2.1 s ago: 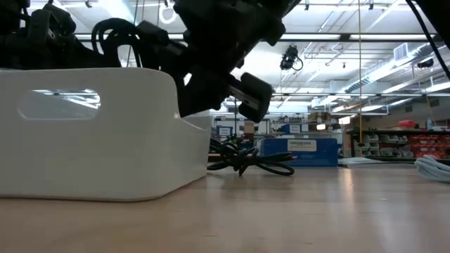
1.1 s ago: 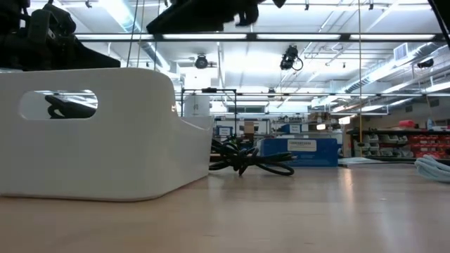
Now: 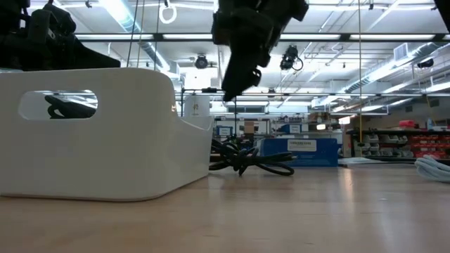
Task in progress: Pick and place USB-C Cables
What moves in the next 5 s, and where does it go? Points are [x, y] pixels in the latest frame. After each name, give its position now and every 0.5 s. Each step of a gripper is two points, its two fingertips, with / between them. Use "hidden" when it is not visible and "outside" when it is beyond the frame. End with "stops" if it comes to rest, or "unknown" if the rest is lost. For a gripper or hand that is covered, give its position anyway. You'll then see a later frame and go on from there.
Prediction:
tied black cable bundle: [248, 158] [248, 158] [248, 158] [249, 159] [244, 155] [237, 151] [231, 147] [215, 114] [198, 74] [173, 32] [162, 10]
right gripper: [224, 101]/[224, 90] [240, 132]/[238, 117] [225, 151]/[227, 140] [233, 168]/[231, 158] [233, 162]/[229, 154] [228, 151]/[225, 145] [223, 140]/[221, 136] [211, 107]/[208, 104] [196, 69]/[194, 66] [182, 24]/[179, 21] [176, 3]/[172, 2]

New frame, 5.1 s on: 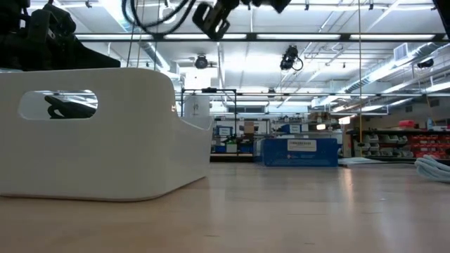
white plastic caddy bin: [104, 134] [104, 134] [106, 135] [124, 137] [137, 139] [148, 140] [155, 141] [159, 141] [162, 141] [173, 141] [176, 141]
coiled black cable: [79, 112] [79, 112] [87, 115] [98, 119] [110, 121] [122, 124] [125, 124] [128, 125] [130, 125] [140, 126] [143, 126]
tied black cable bundle: [160, 7] [163, 39] [168, 67] [169, 93] [173, 106] [177, 115] [181, 117] [188, 118] [194, 119] [201, 114] [202, 113]
right gripper: [176, 0]/[172, 0] [163, 39]/[159, 36] [169, 70]/[165, 67] [176, 106]/[172, 103] [181, 120]/[176, 117] [185, 127]/[181, 124] [194, 134]/[187, 131] [195, 132]/[188, 129] [197, 130]/[188, 127] [183, 102]/[178, 94] [214, 84]/[199, 84]

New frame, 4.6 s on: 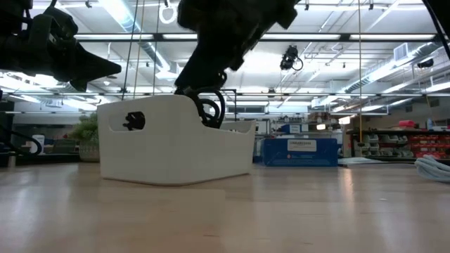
white plastic caddy bin: [176, 141] [176, 141] [176, 141] [180, 142] [198, 143] [211, 143] [225, 143] stops
coiled black cable: [143, 126] [143, 126] [141, 126] [142, 127] [151, 129] [165, 130] [179, 131] stops
right gripper: [179, 95]/[175, 86] [222, 82]/[205, 83] [217, 110]/[196, 104] [210, 124]/[197, 118] [198, 112]/[195, 108] [210, 122]/[201, 113] [222, 132]/[207, 119] [210, 84]/[197, 67] [303, 97]/[263, 75] [343, 91]/[306, 67] [410, 139]/[380, 108]

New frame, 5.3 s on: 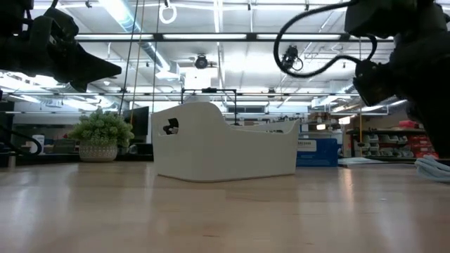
white plastic caddy bin: [225, 143] [225, 143] [225, 143] [225, 143] [225, 143] [226, 143] [230, 144] [233, 144] stops
coiled white cable: [435, 169] [430, 166] [425, 163] [363, 97] [280, 43] [258, 77] [261, 98] [264, 120] [264, 126] stops
right gripper: [449, 167]/[424, 134] [434, 166]/[416, 143] [417, 165]/[409, 153] [336, 99]/[332, 93] [257, 39]/[255, 34] [245, 63]/[242, 58] [245, 92]/[242, 86] [245, 120]/[241, 113] [240, 117]/[234, 108] [228, 92]/[224, 83] [233, 103]/[230, 99]

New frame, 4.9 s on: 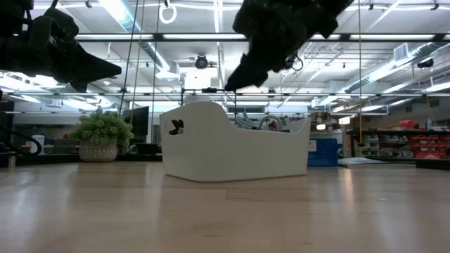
coiled white cable: [262, 125] [269, 127] [273, 129] stops
right gripper: [228, 91]/[225, 87] [238, 118]/[236, 114] [226, 86]/[223, 82] [217, 28]/[214, 25] outside outside outside outside outside outside outside

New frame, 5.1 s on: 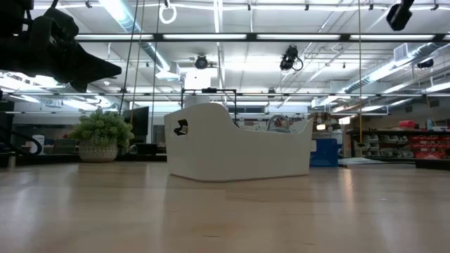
left gripper: [122, 69]/[120, 72] [122, 69]/[120, 72] [122, 69]/[120, 72] [122, 69]/[120, 72] [122, 69]/[120, 72] [122, 69]/[120, 72] [122, 69]/[120, 72] [122, 70]/[120, 73] [120, 70]/[118, 73] [110, 63]/[108, 67] [32, 59]/[30, 62]
right gripper: outside outside [349, 18]/[349, 21] [348, 45]/[348, 48] [349, 77]/[350, 80] [348, 84]/[349, 87] stops

